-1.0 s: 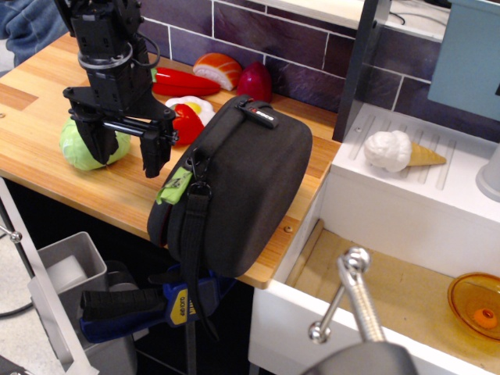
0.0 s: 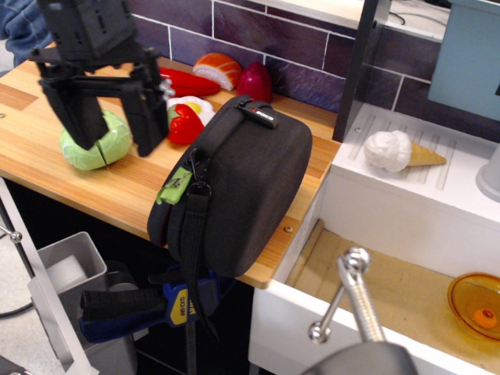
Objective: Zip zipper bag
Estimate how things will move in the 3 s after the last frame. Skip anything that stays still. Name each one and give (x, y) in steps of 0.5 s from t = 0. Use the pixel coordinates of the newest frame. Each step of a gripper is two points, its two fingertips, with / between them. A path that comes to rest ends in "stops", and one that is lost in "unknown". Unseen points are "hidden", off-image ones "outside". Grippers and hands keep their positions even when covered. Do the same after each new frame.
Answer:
black robot gripper: (86, 148)/(144, 155) (114, 192)/(175, 212) (134, 213)/(192, 238) (150, 222)/(188, 238) (152, 240)/(166, 241) (140, 278)/(153, 281) (137, 311)/(149, 315)

